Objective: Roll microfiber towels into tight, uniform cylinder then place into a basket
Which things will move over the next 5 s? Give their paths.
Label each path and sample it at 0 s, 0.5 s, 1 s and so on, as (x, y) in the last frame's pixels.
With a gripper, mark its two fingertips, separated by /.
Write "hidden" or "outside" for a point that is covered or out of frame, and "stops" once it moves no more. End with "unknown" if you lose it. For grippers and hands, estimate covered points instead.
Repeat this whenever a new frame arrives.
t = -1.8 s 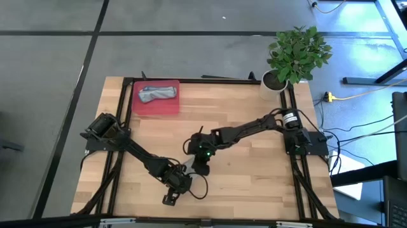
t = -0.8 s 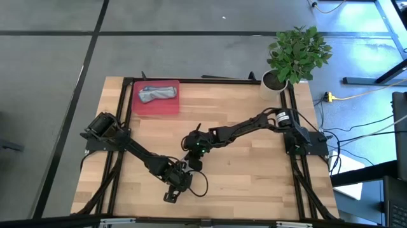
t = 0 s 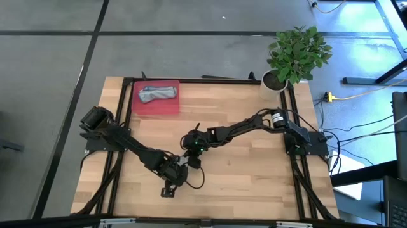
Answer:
light gray microfiber towel: (182, 162) (181, 159) stops
robot's left gripper: (176, 185)/(176, 185) (171, 168)/(171, 168) (171, 156)/(171, 156) (172, 148)/(172, 148) (172, 149)/(172, 149) (171, 150)/(171, 150) (170, 152)/(170, 152) stops
robot's right gripper: (185, 151)/(185, 151) (185, 147)/(185, 147) (186, 148)/(186, 148) (186, 150)/(186, 150) (187, 151)/(187, 151) (187, 155)/(187, 153) (186, 149)/(186, 146) (186, 143)/(187, 139) (193, 146)/(193, 142) (210, 148)/(209, 143) (215, 155)/(214, 150)

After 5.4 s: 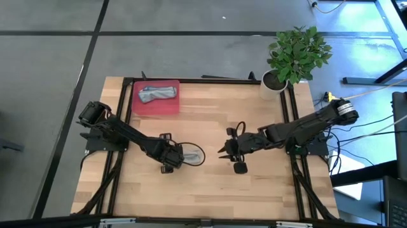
robot's left gripper: (172, 154)/(172, 154) (172, 154)/(172, 154) (172, 154)/(172, 154) (173, 154)/(173, 155) (173, 150)/(173, 158) (170, 142)/(172, 158) (180, 146)/(181, 163) (185, 152)/(186, 169) (183, 153)/(185, 169) (183, 152)/(185, 168) (183, 153)/(185, 163)

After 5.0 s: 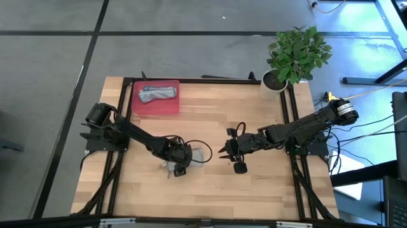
light gray microfiber towel: (183, 160) (183, 158) (176, 144) (167, 117) (159, 101) (158, 101) (159, 102) (159, 103) (159, 104) stops
robot's left gripper: (183, 153)/(185, 163) (183, 158)/(183, 159) (178, 145)/(179, 147) (170, 115)/(170, 116) (158, 95)/(158, 96) (159, 103)/(160, 104) (162, 105)/(162, 106) (164, 105)/(164, 106) (164, 106)/(164, 107) (164, 103)/(164, 109) (163, 97)/(163, 110)
robot's right gripper: (220, 158)/(219, 153) (220, 158)/(219, 153) (220, 158)/(219, 153) (211, 149)/(211, 144) (209, 137)/(208, 132) (208, 131)/(208, 126) stops

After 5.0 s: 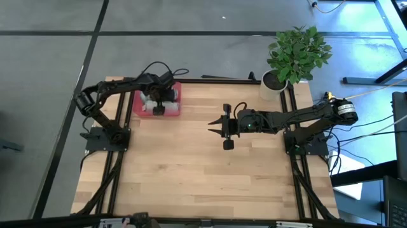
robot's left gripper: (163, 97)/(163, 110) (164, 88)/(167, 103) (166, 103)/(166, 120) (169, 113)/(168, 132) (171, 122)/(168, 140) (166, 122)/(165, 139) (165, 124)/(163, 142) stops
robot's right gripper: (208, 129)/(208, 124) (208, 129)/(208, 124) (208, 129)/(208, 124) (209, 129)/(209, 124) (239, 135)/(239, 129) (254, 137)/(254, 132) (254, 137)/(254, 132) (254, 139)/(254, 134) stops

